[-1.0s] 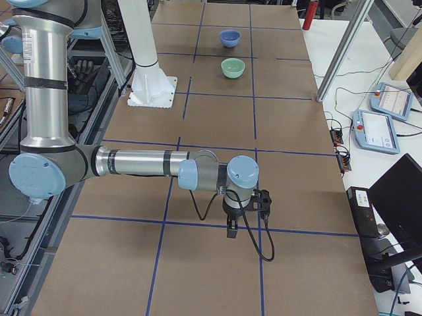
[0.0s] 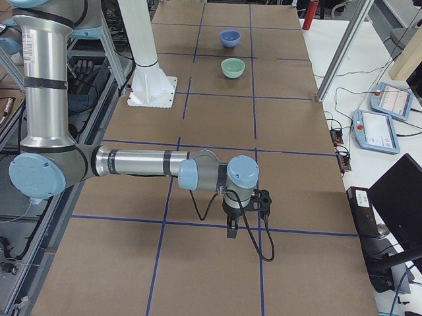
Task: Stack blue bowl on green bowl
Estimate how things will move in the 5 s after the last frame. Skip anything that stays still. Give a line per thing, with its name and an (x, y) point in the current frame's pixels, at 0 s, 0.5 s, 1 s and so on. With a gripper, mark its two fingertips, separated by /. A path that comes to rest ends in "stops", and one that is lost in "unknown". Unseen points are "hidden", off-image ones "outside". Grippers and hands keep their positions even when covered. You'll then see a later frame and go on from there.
blue bowl: (229, 38) (229, 38) (229, 38) (229, 38) (229, 38) (231, 38) (233, 37) (236, 36) (234, 47) (232, 59) (233, 63)
left gripper: outside outside (233, 22)/(232, 18) (231, 26)/(231, 22) (229, 32)/(229, 28) (229, 33)/(229, 29) (231, 31)/(231, 28) (233, 29)/(232, 27) (231, 40)/(230, 38) (228, 52)/(227, 50) (228, 56)/(228, 54)

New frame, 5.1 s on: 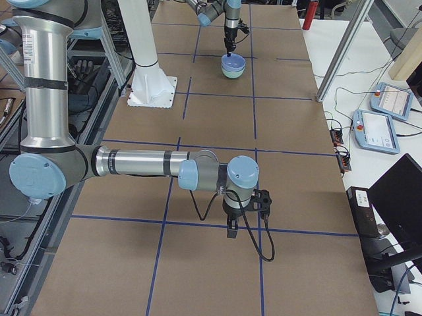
left gripper: (229, 57)/(228, 55) (229, 58)/(228, 55) (230, 56)/(228, 52) (235, 47)/(230, 41) outside outside outside outside outside outside outside

